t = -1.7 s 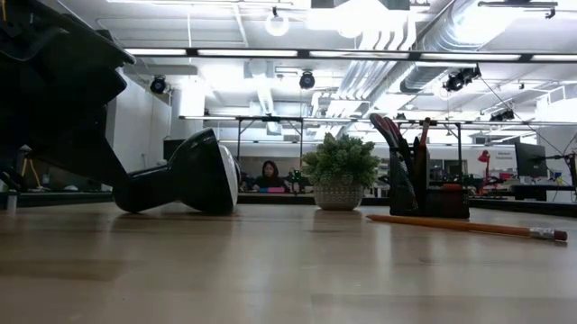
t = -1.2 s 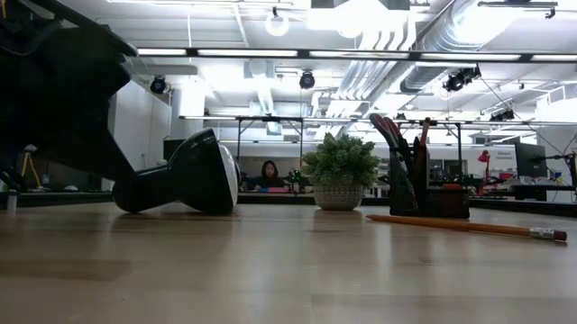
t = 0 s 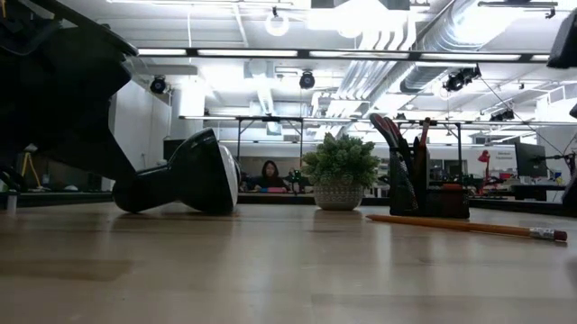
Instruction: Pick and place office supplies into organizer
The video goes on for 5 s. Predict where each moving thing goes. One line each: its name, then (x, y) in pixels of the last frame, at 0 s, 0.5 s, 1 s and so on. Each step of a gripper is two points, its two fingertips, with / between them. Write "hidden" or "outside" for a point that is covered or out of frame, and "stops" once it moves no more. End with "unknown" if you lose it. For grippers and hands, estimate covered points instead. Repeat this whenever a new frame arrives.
orange pencil: (467, 226) (467, 226) (467, 226) (463, 226) (448, 226) (430, 227) (426, 182) (430, 106) (433, 31) hidden hidden
robot's left gripper: (136, 165)/(136, 165) (136, 165)/(136, 165) (135, 166)/(135, 166) (137, 165)/(138, 165) (138, 165)/(138, 164) (138, 164)/(139, 164) (139, 164)/(139, 164) (146, 158)/(146, 158) (196, 77)/(197, 76) (269, 19)/(269, 19) outside
robot's right gripper: outside/(567, 204) outside/(562, 220) outside (571, 269)/(556, 263) (529, 269)/(524, 265) (523, 268)/(522, 268) (530, 232)/(529, 232) (485, 138)/(485, 138) (473, 28)/(473, 28) (459, 7)/(459, 7) outside

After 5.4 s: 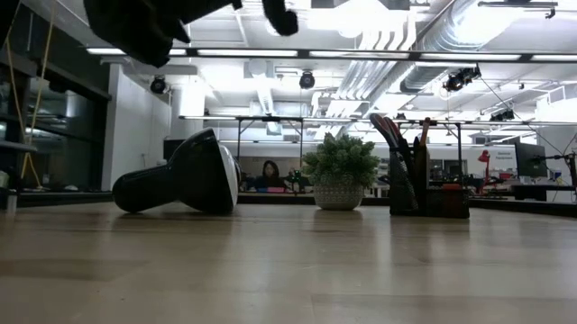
orange pencil: hidden hidden hidden hidden hidden (389, 49) (406, 84) (405, 111) (404, 138) (403, 161) (405, 164)
robot's left gripper: outside outside outside outside outside (375, 5)/(375, 5) (402, 49)/(402, 49) (417, 91)/(418, 91) (412, 116)/(416, 116) (408, 109)/(423, 108) (420, 88)/(438, 87)

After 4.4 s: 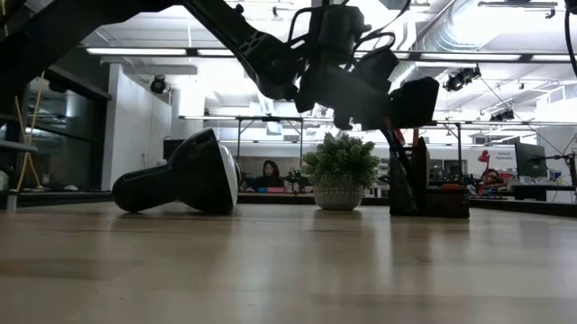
robot's left gripper: (408, 113)/(421, 112) (419, 88)/(437, 87) (411, 88)/(429, 90) (408, 66)/(425, 66) (368, 71)/(385, 70) (317, 68)/(331, 59) (314, 72)/(328, 63) (298, 88)/(311, 78) (298, 87)/(311, 76) (297, 88)/(310, 78) (296, 91)/(310, 82)
robot's right gripper: outside outside outside outside (510, 49)/(509, 49) (518, 27)/(518, 27) (508, 18)/(508, 18) (499, 12)/(499, 12) (483, 30)/(483, 30) (482, 42)/(482, 42) (475, 65)/(475, 65)

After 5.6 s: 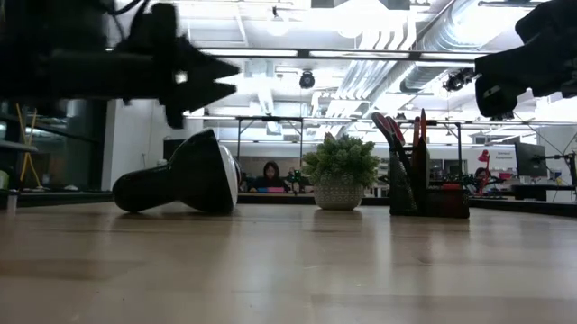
robot's left gripper: (239, 75)/(243, 59) (190, 36)/(187, 30) (188, 46)/(188, 46) (166, 30)/(166, 30) (150, 37)/(150, 37) (144, 49)/(144, 49) (140, 51)/(140, 51) (138, 49)/(138, 49) stops
robot's right gripper: (475, 66)/(475, 66) (473, 69)/(472, 69) (473, 69)/(472, 69) (473, 69)/(472, 69) (473, 69)/(472, 69) (473, 69)/(473, 69) (473, 69)/(473, 69) (473, 69)/(473, 69) (468, 71)/(467, 71) stops

